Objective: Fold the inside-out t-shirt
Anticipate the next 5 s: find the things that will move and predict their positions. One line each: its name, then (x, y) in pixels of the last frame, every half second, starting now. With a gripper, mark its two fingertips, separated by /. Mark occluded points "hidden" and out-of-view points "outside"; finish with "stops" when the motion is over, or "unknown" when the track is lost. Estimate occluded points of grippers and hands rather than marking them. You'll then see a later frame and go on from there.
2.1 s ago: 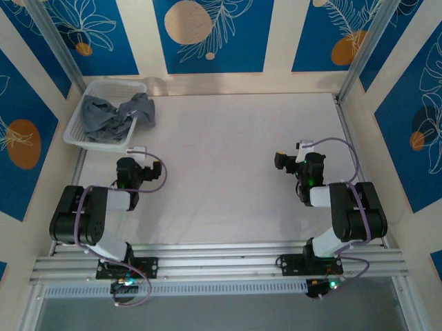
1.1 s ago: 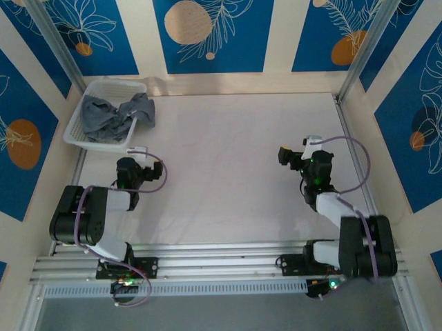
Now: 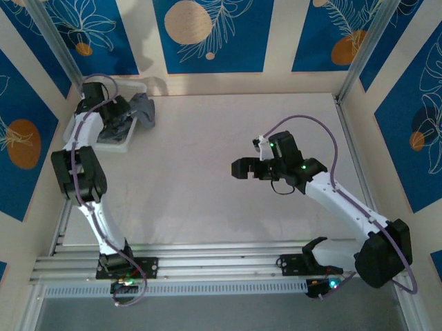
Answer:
gray t-shirt: (114, 118) (115, 117) (137, 126) (190, 152) (205, 170) (205, 170) (205, 163) (206, 138) (212, 148) (232, 147) (234, 153)
robot's left gripper: (106, 121)/(123, 107) (105, 118)/(112, 113) (121, 41)/(121, 41) (150, 58)/(150, 58) (158, 140)/(167, 135) (158, 177)/(170, 171) (167, 171)/(167, 171) (96, 76)/(96, 76) (71, 76)/(71, 76) (138, 68)/(138, 68) (145, 88)/(165, 86)
robot's right gripper: (232, 169)/(252, 169) (235, 169)/(254, 169) (240, 161)/(259, 161) (250, 160)/(270, 164) (246, 168)/(264, 172) (218, 194)/(235, 193) (225, 187)/(225, 187) (306, 118)/(306, 118) (372, 92)/(372, 92) (324, 55)/(326, 55) (293, 69)/(314, 71)

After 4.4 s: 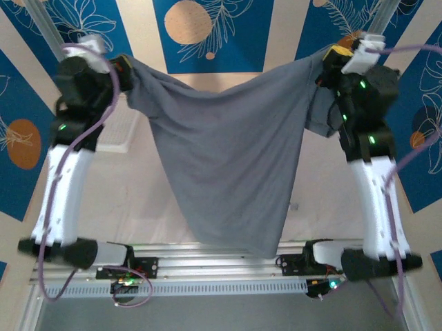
gray t-shirt: (231, 146) (233, 152) (235, 158) (237, 162) (236, 160) stops
robot's left gripper: (122, 59)/(122, 59) (145, 83)/(165, 80) (217, 159)/(230, 185) (232, 192)/(235, 220) (233, 187)/(237, 215) (235, 193)/(239, 221) (253, 203)/(257, 225) (249, 199)/(254, 213) (250, 199)/(252, 205) (251, 202)/(256, 216) (253, 208)/(257, 223)
robot's right gripper: (335, 48)/(335, 48) (294, 63)/(315, 66) (270, 164)/(287, 170) (276, 223)/(292, 235) (271, 219)/(283, 230) (269, 202)/(269, 203) (267, 200)/(267, 200) (270, 200)/(270, 200) (273, 204)/(273, 204) stops

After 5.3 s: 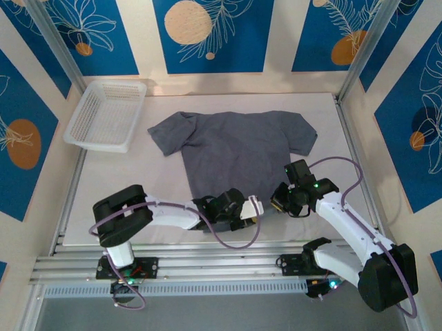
robot's left gripper: (252, 209)/(254, 218) (253, 207)/(253, 207) (251, 191)/(251, 191) (245, 186)/(245, 186) (238, 183)/(244, 192) (231, 190)/(241, 205) (227, 180)/(232, 185) (232, 181)/(235, 184) (236, 186)/(236, 186) (242, 177)/(242, 177) (246, 169)/(246, 169)
robot's right gripper: (275, 203)/(275, 203) (267, 191)/(280, 201) (257, 189)/(271, 177) (247, 198)/(254, 188) (248, 192)/(248, 192) (249, 185)/(249, 185) (250, 186)/(250, 186) (251, 188)/(251, 188) (251, 188)/(251, 188) (245, 189)/(253, 178) (234, 187)/(234, 187)

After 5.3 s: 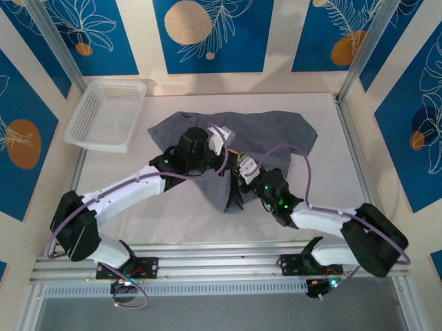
gray t-shirt: (234, 150) (234, 148) (239, 155) (239, 154) (240, 154) (243, 147) (243, 148) (244, 145) (238, 146) (243, 161) (261, 180)
robot's left gripper: (241, 158)/(241, 158) (247, 138)/(247, 138) (256, 128)/(256, 128) (264, 119)/(264, 119) (274, 110)/(274, 110) (287, 94)/(287, 94) (312, 99)/(312, 99) (324, 135)/(324, 135) (312, 134)/(312, 134) (239, 86)/(239, 86) (202, 151)/(204, 151)
robot's right gripper: (236, 164)/(236, 164) (231, 152)/(231, 152) (233, 160)/(233, 160) (222, 155)/(222, 155) (222, 148)/(222, 148) (221, 144)/(221, 144) (214, 169)/(214, 169) (215, 149)/(226, 150) (220, 159)/(230, 157) (228, 178)/(228, 178) (242, 147)/(242, 147)

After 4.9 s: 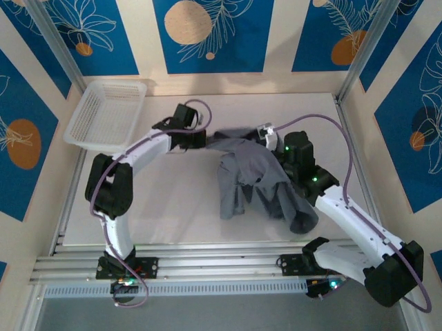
gray t-shirt: (261, 178) (261, 189) (263, 185) (264, 181) (264, 189) (258, 188) (228, 174) (216, 171) (227, 177) (233, 180) (234, 181)
robot's left gripper: (203, 142)/(203, 142) (203, 118)/(219, 117) (230, 148)/(230, 148) (178, 171)/(178, 171) (206, 149)/(221, 150) (231, 166)/(232, 166) (221, 131)/(221, 131) (226, 142)/(226, 142) (201, 149)/(208, 148) (213, 159)/(228, 167) (216, 166)/(217, 166)
robot's right gripper: (239, 151)/(239, 150) (242, 146)/(242, 146) (248, 145)/(248, 145) (280, 128)/(280, 128) (249, 142)/(250, 142) (255, 155)/(255, 154) (248, 192)/(254, 189) (225, 164)/(228, 163) (244, 152)/(244, 152) (249, 150)/(249, 150) (272, 149)/(272, 149)

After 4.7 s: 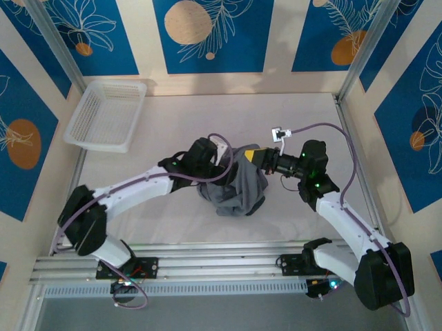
robot's left gripper: (219, 166)/(232, 172) (220, 163)/(220, 163) (225, 161)/(225, 161) (210, 160)/(214, 161) (194, 163)/(207, 169) (223, 161)/(235, 173) (225, 150)/(226, 150) (227, 152)/(227, 152) (226, 152)/(226, 152) (203, 153)/(212, 153) (222, 161)/(227, 165)
robot's right gripper: (247, 152)/(247, 152) (269, 174)/(271, 176) (236, 172)/(247, 162) (242, 154)/(242, 154) (248, 152)/(248, 152) (242, 154)/(242, 154) (255, 153)/(257, 153) (242, 164)/(248, 163) (237, 161)/(237, 161) (246, 150)/(246, 150) (242, 153)/(242, 153)

